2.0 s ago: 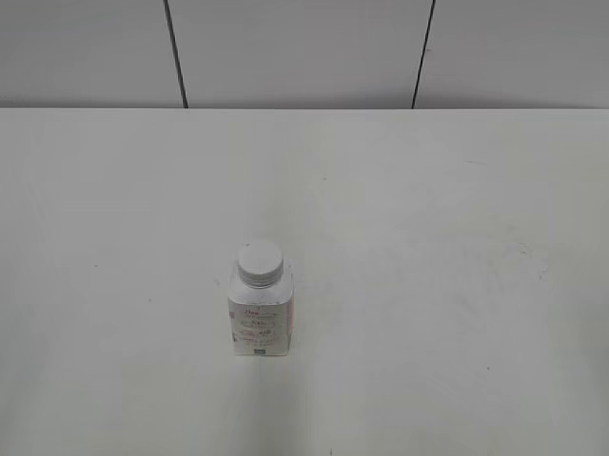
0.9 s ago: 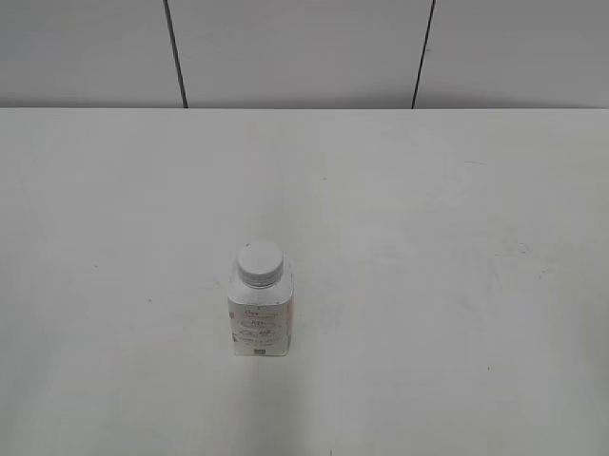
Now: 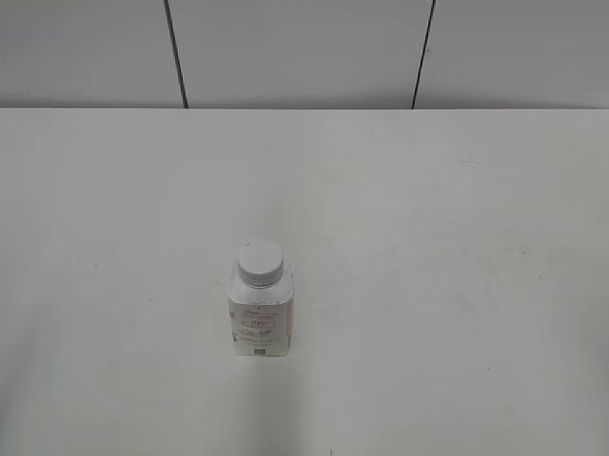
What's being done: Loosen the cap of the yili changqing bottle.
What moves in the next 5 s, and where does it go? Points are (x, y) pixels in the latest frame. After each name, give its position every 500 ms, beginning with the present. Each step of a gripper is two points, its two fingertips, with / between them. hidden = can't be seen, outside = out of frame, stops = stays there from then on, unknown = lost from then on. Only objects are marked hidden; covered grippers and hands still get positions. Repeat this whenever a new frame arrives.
robot's left gripper: outside outside outside outside outside outside/(41, 198) (85, 196)/(131, 231) (149, 251)/(172, 303) (198, 280)/(211, 333) (222, 295)/(220, 347) (235, 283)/(232, 328)

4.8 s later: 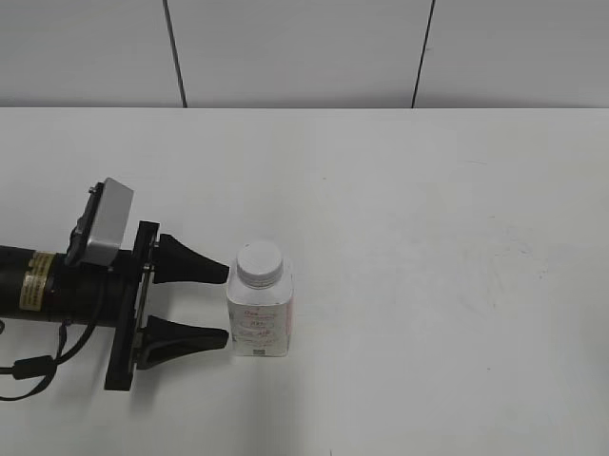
robot's left gripper: (232, 288)/(229, 334) (242, 287)/(239, 330) (267, 287)/(265, 331) (267, 290)/(265, 327) (267, 294)/(266, 323) stops
robot's right gripper: outside outside outside outside outside outside outside outside outside (519, 211)/(565, 204) (365, 188)/(408, 178)

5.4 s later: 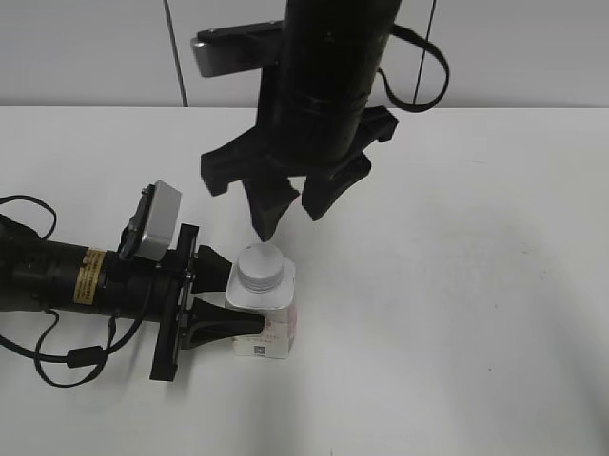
white bottle cap: (261, 264) (261, 264) (261, 264) (261, 264) (262, 262) (261, 251) (297, 233) (372, 205) (447, 177) (486, 254) (470, 300)
robot's right gripper: (265, 232)/(309, 214) (224, 263)/(282, 240) (215, 266)/(273, 240) (231, 279)/(287, 251) (242, 276)/(279, 258) (266, 276)/(273, 242) (255, 240)/(258, 205) (286, 182)/(318, 163) (406, 167)/(442, 162) (460, 262)/(496, 260) (449, 302)/(483, 299)

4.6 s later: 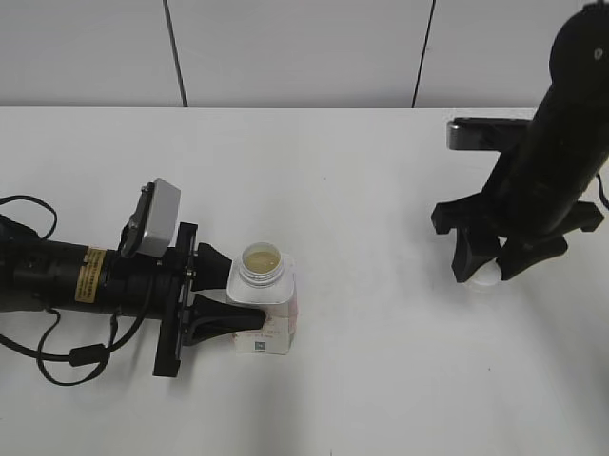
white bottle cap: (482, 274) (467, 305) (466, 310) stops
white square yogurt bottle: (262, 301) (262, 299) (259, 305) (252, 306) stops
robot's left gripper: (267, 291)/(267, 318) (267, 288)/(267, 315) (267, 292)/(267, 319) (242, 285)/(240, 322) (203, 281)/(200, 316) (123, 175)/(147, 194) outside/(32, 138) outside outside outside outside
robot's right gripper: (459, 278)/(495, 276) (448, 307)/(482, 305) (438, 313)/(494, 309) (433, 290)/(488, 286) (422, 242)/(474, 239) (422, 179)/(472, 173) (436, 148)/(487, 138) (476, 107)/(531, 93) (525, 99)/(580, 90) (558, 63)/outside outside

